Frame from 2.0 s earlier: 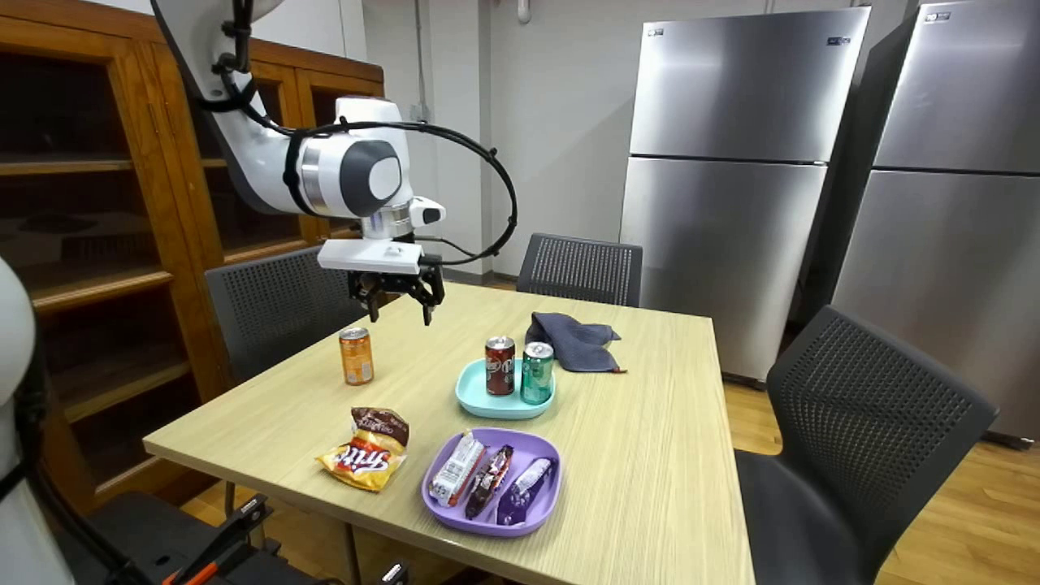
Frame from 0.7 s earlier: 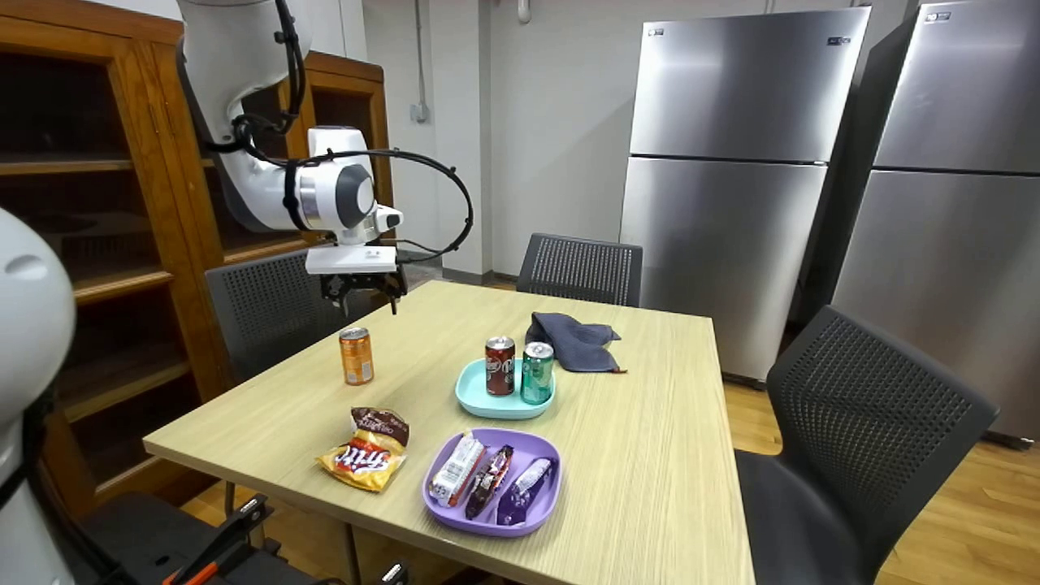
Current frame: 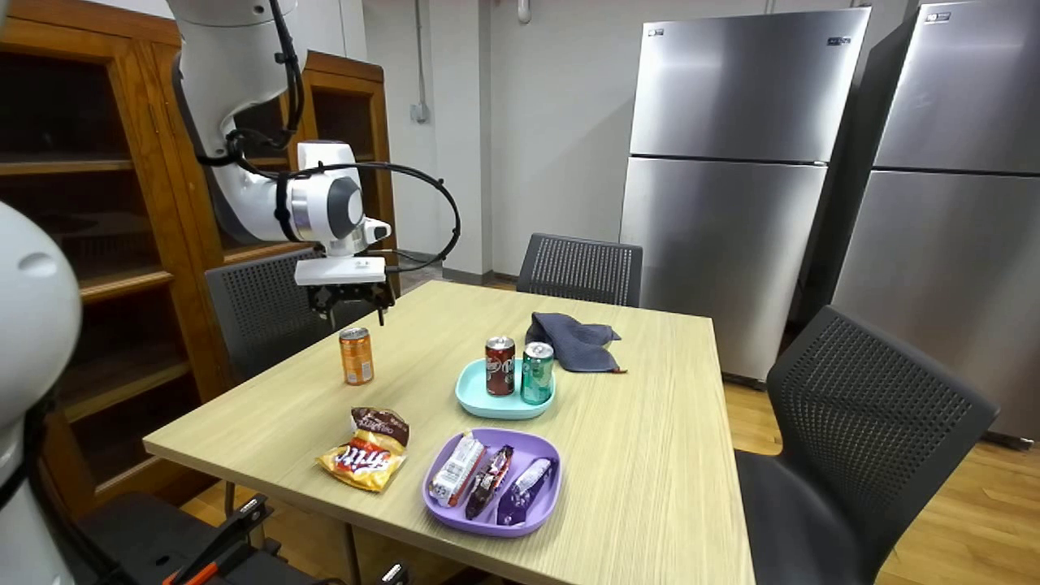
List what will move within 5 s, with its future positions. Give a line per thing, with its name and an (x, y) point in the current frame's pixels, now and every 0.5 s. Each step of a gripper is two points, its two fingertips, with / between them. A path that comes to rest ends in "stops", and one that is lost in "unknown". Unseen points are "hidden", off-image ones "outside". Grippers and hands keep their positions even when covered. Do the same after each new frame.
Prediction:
orange soda can: (356, 356) (356, 356) (356, 356) (356, 356) (357, 356) (359, 355) (373, 336) (394, 325) (407, 330) (420, 339) (441, 343)
gripper: (380, 321)/(335, 327) (379, 331)/(333, 337) (378, 340)/(332, 346) (379, 341)/(333, 347) (373, 346)/(341, 350) (372, 346)/(342, 350) (387, 327)/(357, 329) (408, 315)/(379, 316) (421, 321)/(391, 321) (434, 331)/(403, 329) (456, 336)/(425, 334)

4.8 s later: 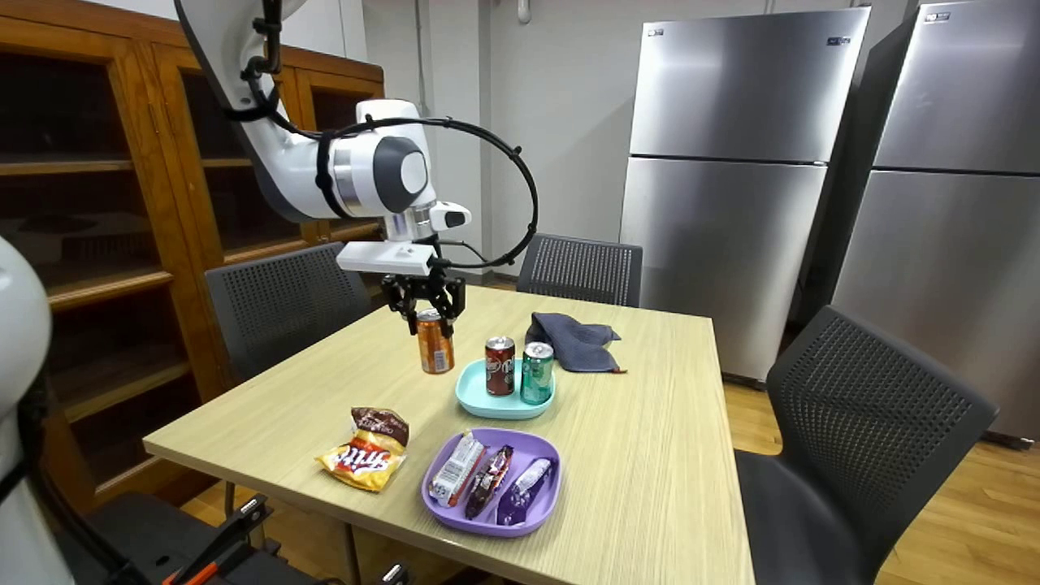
orange soda can: (434, 343) (451, 344) (458, 348) (463, 353) (469, 360) (473, 363) (478, 369) (479, 375) stops
gripper: (448, 334)/(417, 332) (464, 338)/(433, 335) (471, 341)/(441, 337) (476, 348)/(446, 342) (483, 355)/(453, 349) (489, 359)/(461, 352) (493, 365)/(465, 358) (492, 371)/(465, 363) (500, 367)/(460, 356) (502, 363)/(460, 352) (499, 345)/(456, 334)

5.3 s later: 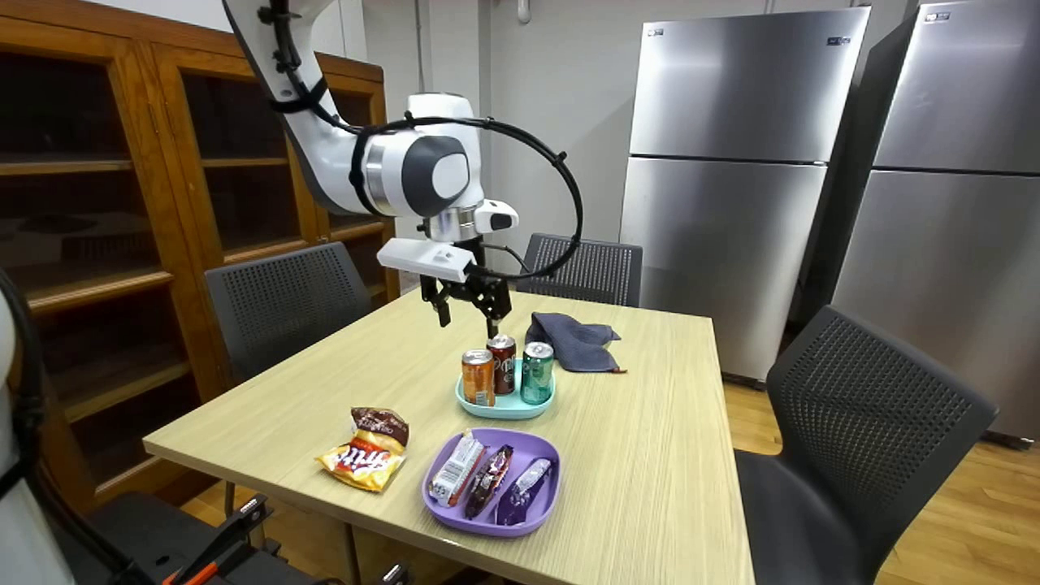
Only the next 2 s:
gripper: (492, 335)/(446, 325) (478, 326)/(427, 320) (470, 315)/(416, 312) stops

